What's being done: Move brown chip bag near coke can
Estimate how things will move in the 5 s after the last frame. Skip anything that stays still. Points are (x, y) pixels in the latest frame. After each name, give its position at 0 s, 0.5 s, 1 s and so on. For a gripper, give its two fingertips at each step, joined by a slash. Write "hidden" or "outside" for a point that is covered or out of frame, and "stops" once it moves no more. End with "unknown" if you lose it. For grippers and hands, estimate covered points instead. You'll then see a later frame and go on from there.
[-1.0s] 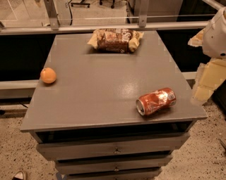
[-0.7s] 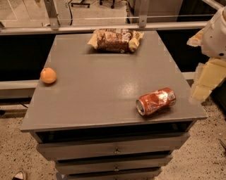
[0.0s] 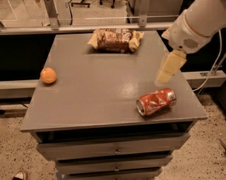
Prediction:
brown chip bag: (116, 41) (116, 41) (116, 41) (116, 41) (116, 41) (114, 40) (112, 37) (114, 40) (120, 44) (131, 50) (140, 54)
robot gripper: (158, 84)/(162, 36) (139, 69)/(144, 35) (120, 54)/(125, 34) (117, 53)/(123, 34) (118, 50)/(124, 34) (120, 45)/(123, 37) (120, 38)/(122, 36) (123, 39)/(124, 36) (129, 43)/(130, 40) (140, 50)/(141, 46) (148, 55)/(149, 52)

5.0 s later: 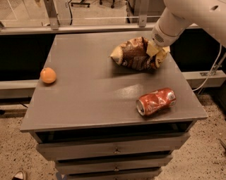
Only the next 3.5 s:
brown chip bag: (140, 54) (143, 58) (144, 61) (143, 65) (142, 71) stops
robot gripper: (148, 55)/(149, 52) (151, 60)/(152, 56) (152, 65)/(153, 61) (151, 69)/(153, 61) (146, 73)/(152, 55) (143, 74)/(157, 53) (155, 69)/(169, 53) (176, 64)/(188, 52)

